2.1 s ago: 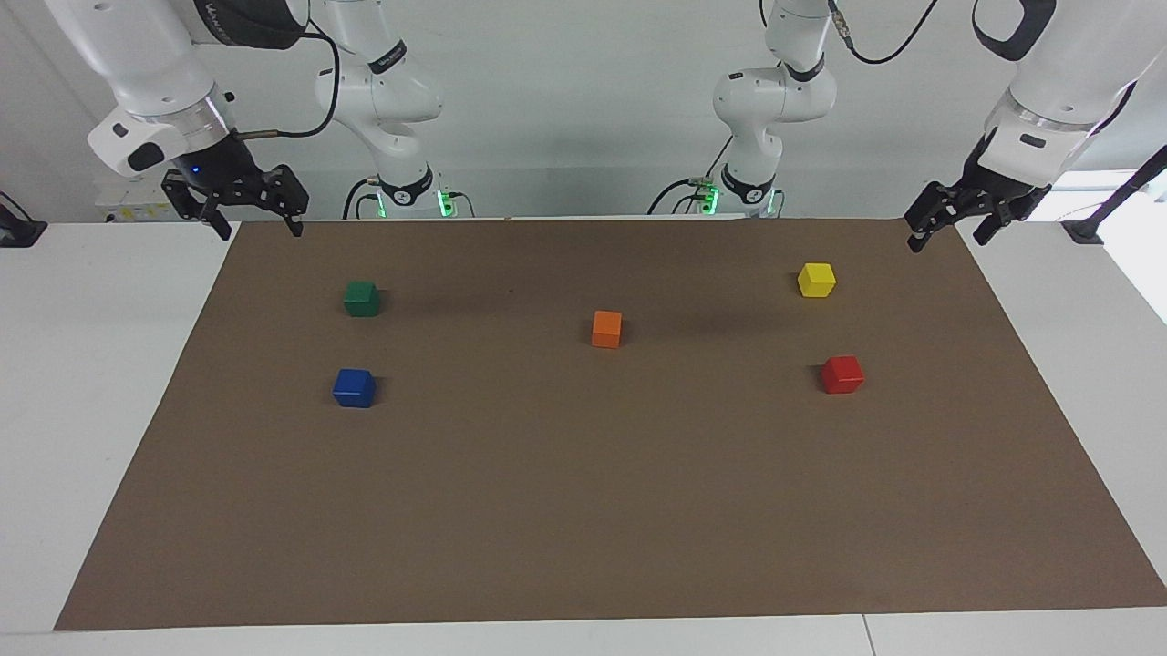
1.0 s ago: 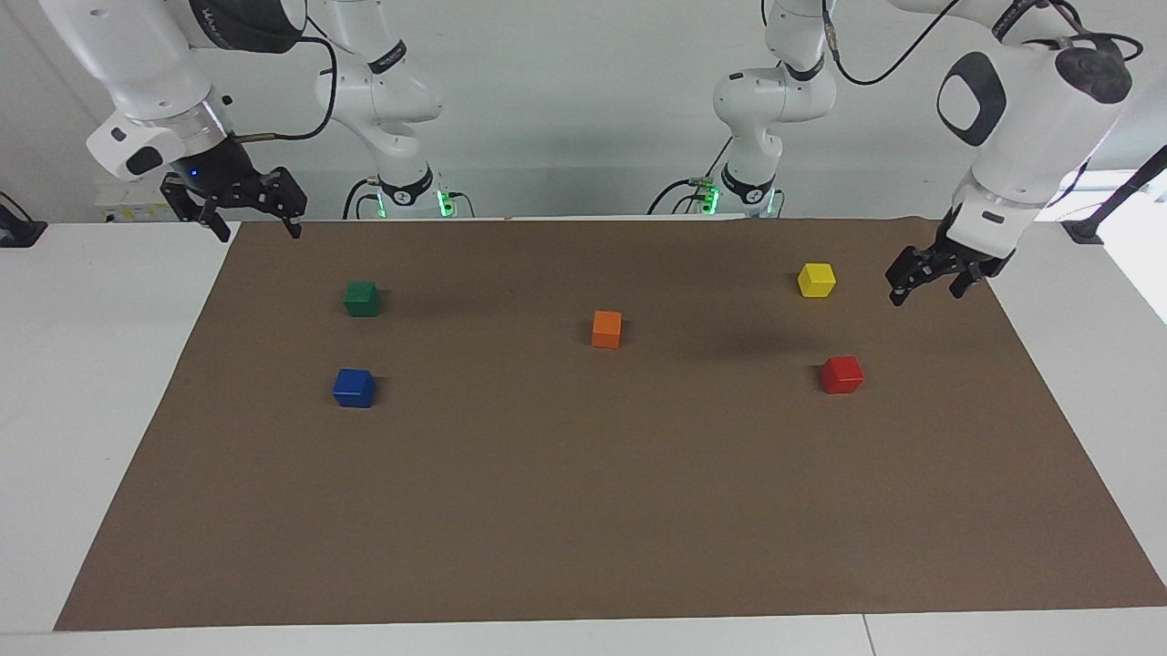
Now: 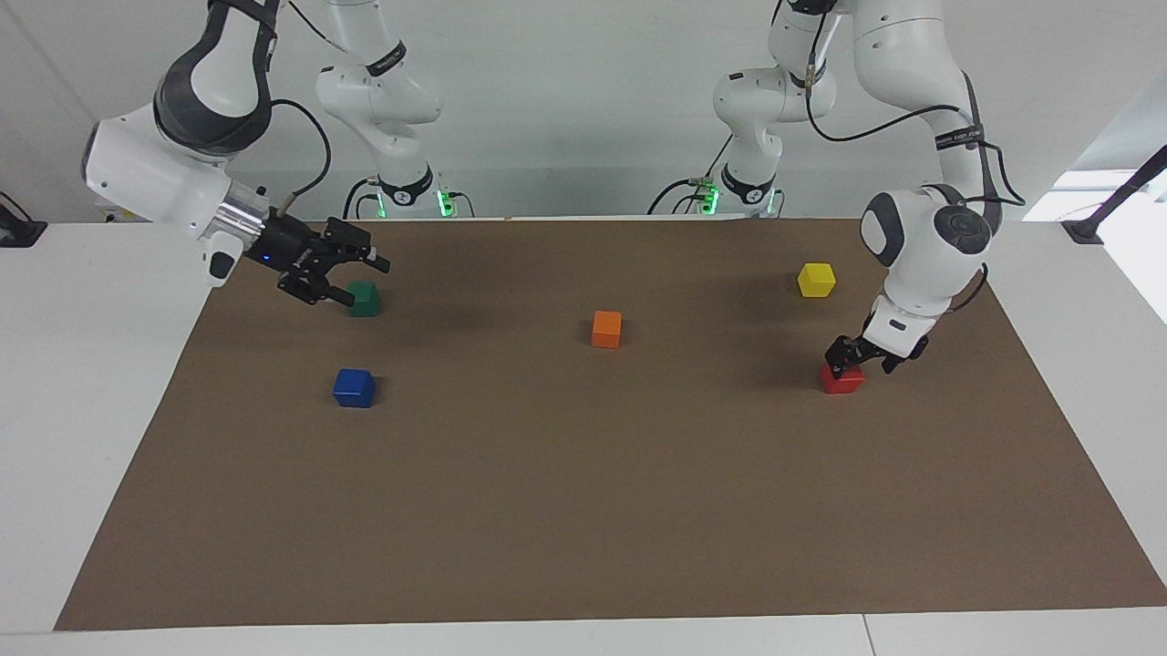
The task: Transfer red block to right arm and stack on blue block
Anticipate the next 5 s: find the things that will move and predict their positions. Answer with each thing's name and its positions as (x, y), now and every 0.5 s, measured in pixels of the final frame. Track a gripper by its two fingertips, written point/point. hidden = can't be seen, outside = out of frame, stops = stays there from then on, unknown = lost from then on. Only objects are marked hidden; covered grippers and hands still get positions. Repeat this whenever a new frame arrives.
red block: (842, 375) (841, 372) (808, 337) (706, 243) (613, 227) (570, 221) stops
robot's left gripper: (837, 377)/(884, 371) (827, 385)/(858, 379) (798, 350)/(818, 337) (702, 253)/(711, 232) (612, 239)/(616, 214) (565, 240)/(569, 218) (558, 240)/(557, 217) (561, 243)/(560, 219) stops
robot's right gripper: (356, 301)/(388, 270) (413, 288)/(426, 248) (454, 273)/(450, 228) (507, 261)/(478, 222) (549, 239)/(509, 207) (563, 241)/(519, 215) (580, 236)/(534, 209) (580, 238)/(532, 210) (585, 237)/(538, 209) (588, 227)/(561, 209) (591, 230)/(564, 212)

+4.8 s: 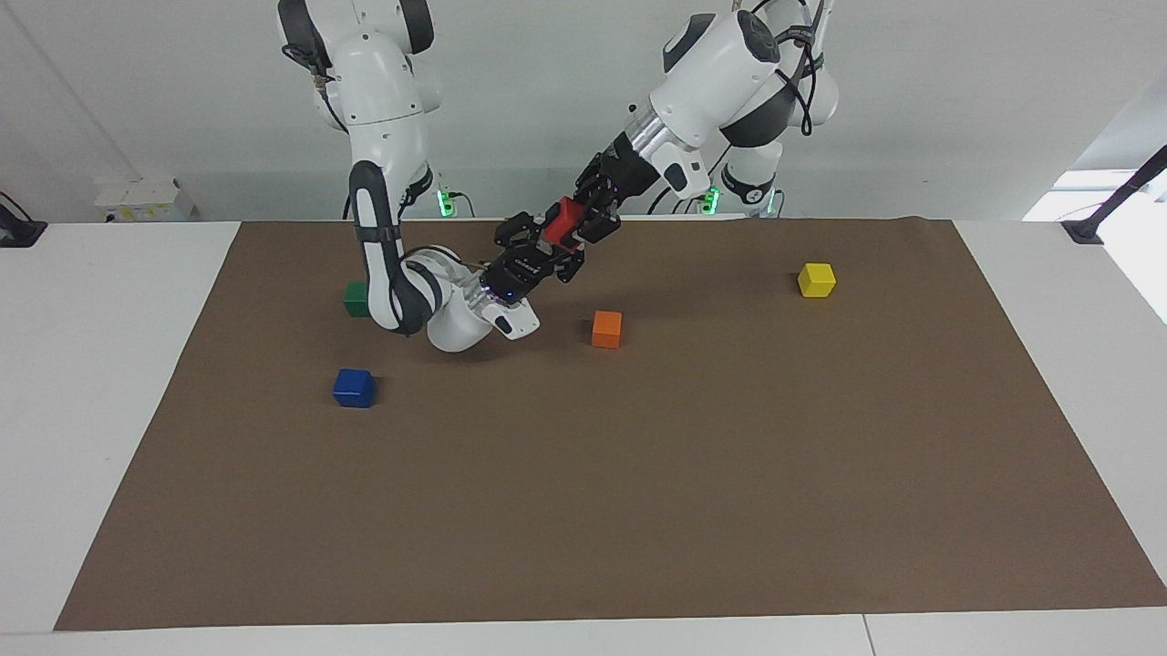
red block: (565, 224) (571, 230) (548, 214) (489, 203) (385, 239) (336, 290) (339, 354) (341, 370) stops
robot's left gripper: (565, 243)/(564, 220) (621, 248)/(612, 207) (822, 298)/(819, 265) (908, 267)/(946, 245) (928, 256)/(991, 246) (909, 248)/(968, 242) (901, 232)/(964, 230) (888, 241)/(952, 239) (884, 246)/(946, 244) stops
robot's right gripper: (588, 227)/(561, 209) (593, 233)/(567, 213) (576, 232)/(562, 205) (501, 214)/(512, 184) (376, 251)/(407, 236) (322, 296)/(357, 294) (327, 356)/(359, 357) (329, 372)/(360, 374) (328, 373)/(359, 375) (328, 374)/(358, 375) (311, 370)/(363, 374)

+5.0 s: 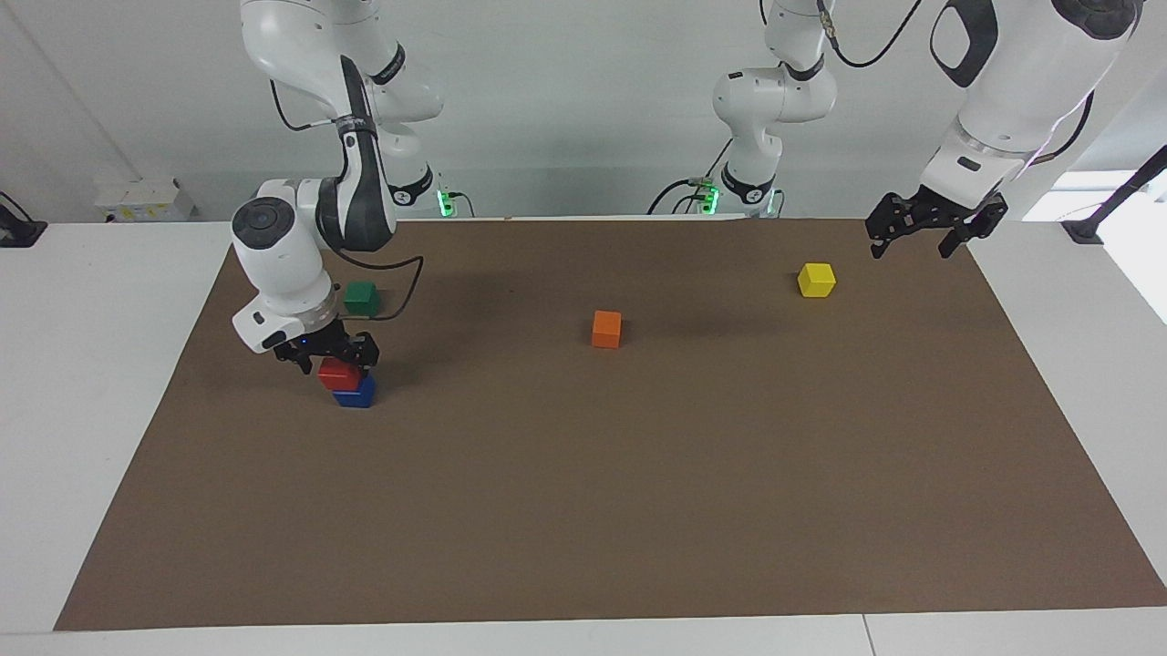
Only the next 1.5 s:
robot's right gripper: (310, 370)/(363, 374) (264, 343)/(328, 341) (253, 250)/(319, 248) (231, 243)/(296, 242)

